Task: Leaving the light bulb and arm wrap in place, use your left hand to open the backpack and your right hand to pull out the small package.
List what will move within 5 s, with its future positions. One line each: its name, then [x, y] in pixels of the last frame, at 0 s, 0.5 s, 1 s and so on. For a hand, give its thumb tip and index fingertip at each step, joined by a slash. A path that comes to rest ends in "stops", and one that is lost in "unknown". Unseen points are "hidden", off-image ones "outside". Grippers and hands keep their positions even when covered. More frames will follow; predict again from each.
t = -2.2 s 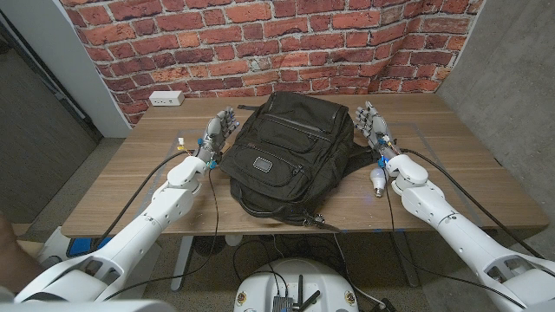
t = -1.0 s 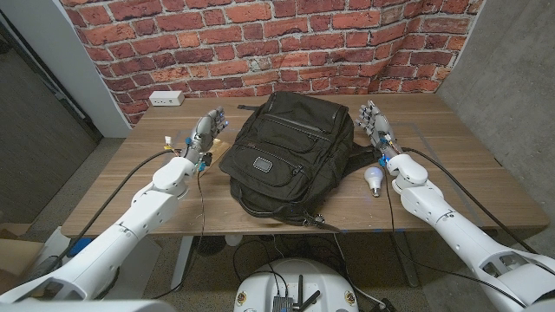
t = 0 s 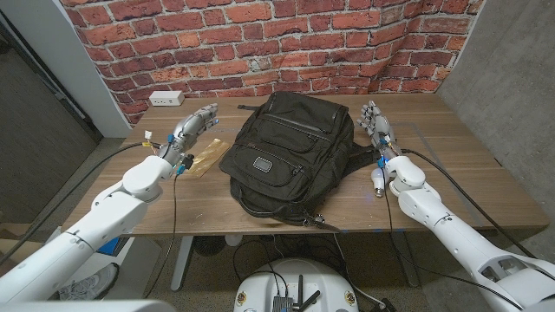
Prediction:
left robot hand: [217, 120]/[216, 104] [214, 120]/[217, 104] [220, 127]/[223, 109] [226, 134]/[230, 115] [230, 143]/[236, 121] [230, 152]/[239, 128] [227, 160]/[239, 135] [222, 169]/[236, 142] [220, 177]/[234, 148] [220, 180]/[234, 153] [221, 183]/[235, 157]

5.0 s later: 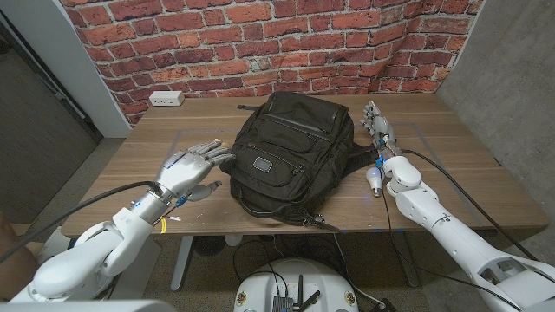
left robot hand: [221, 183]/[235, 157] [225, 182]/[238, 157] [228, 181]/[242, 158] [230, 179]/[243, 158] [230, 177]/[243, 159] [230, 173]/[242, 160] [230, 169]/[240, 159] [232, 164]/[240, 156] [234, 159]/[242, 151] [236, 153]/[244, 145] [239, 144]/[248, 136]

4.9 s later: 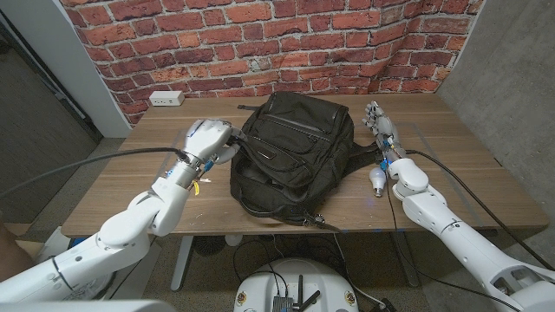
left robot hand: [238, 146]/[247, 139] [243, 135]/[251, 128] [248, 124]/[256, 117] [251, 116]/[259, 109] [255, 109]/[261, 102] [259, 103]/[262, 95] [264, 99]/[266, 90] [267, 93]/[271, 87] [270, 89]/[274, 84] [274, 86]/[276, 81] [277, 81]/[279, 76]
right robot hand: [363, 120]/[374, 101] [365, 122]/[375, 102] [366, 123]/[376, 103] [367, 124]/[376, 105] [369, 126]/[376, 107] [372, 128]/[377, 110] [374, 131]/[378, 114] [375, 134]/[378, 118] [374, 139]/[376, 122] [369, 136]/[373, 125] [363, 135]/[369, 129]

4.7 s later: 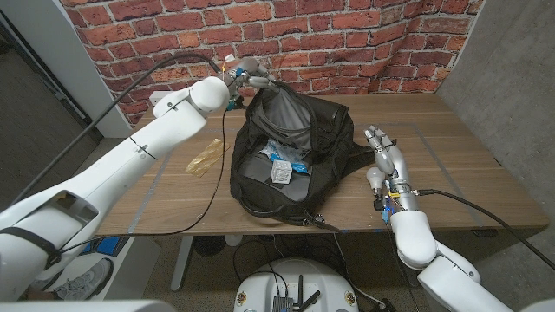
left robot hand: [275, 85]/[277, 80] [278, 79]/[280, 74] [281, 75]/[283, 69] [285, 71]/[284, 65] [287, 68]/[286, 63] stops
right robot hand: [367, 133]/[371, 127] [360, 136]/[367, 130] [352, 141]/[361, 134] [343, 146]/[354, 137] [332, 151]/[342, 141] [321, 154]/[332, 142] [310, 158]/[323, 143] [299, 161]/[314, 143] [289, 164]/[303, 142] [285, 167]/[294, 140] [282, 168]/[290, 139]

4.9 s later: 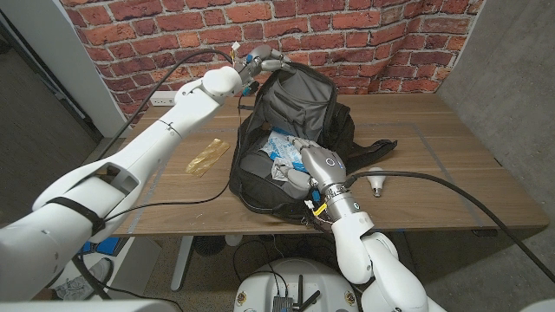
right robot hand: [282, 168]/[290, 139] [284, 169]/[289, 139] [286, 169]/[289, 140] [287, 170]/[288, 141] [286, 169]/[286, 141] [286, 169]/[283, 141] [286, 168]/[282, 142] [286, 167]/[281, 145] [286, 166]/[282, 149] [287, 167]/[280, 153] [287, 168]/[279, 157]

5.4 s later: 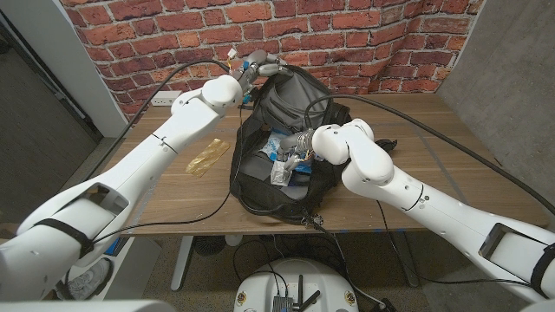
small white package: [281, 172] [281, 170] [280, 168] [280, 166] [280, 165] [284, 164] [286, 163] [288, 163] [293, 161] [303, 160] [311, 159]
right robot hand: [286, 169]/[279, 159] [286, 167]/[279, 157] [285, 165]/[278, 155] [285, 163]/[279, 153] [286, 162]/[281, 152] [290, 162]/[285, 150] [292, 163]/[287, 150] [296, 163]/[290, 149] [302, 162]/[296, 148] [313, 161]/[307, 146] [321, 160]/[316, 145]

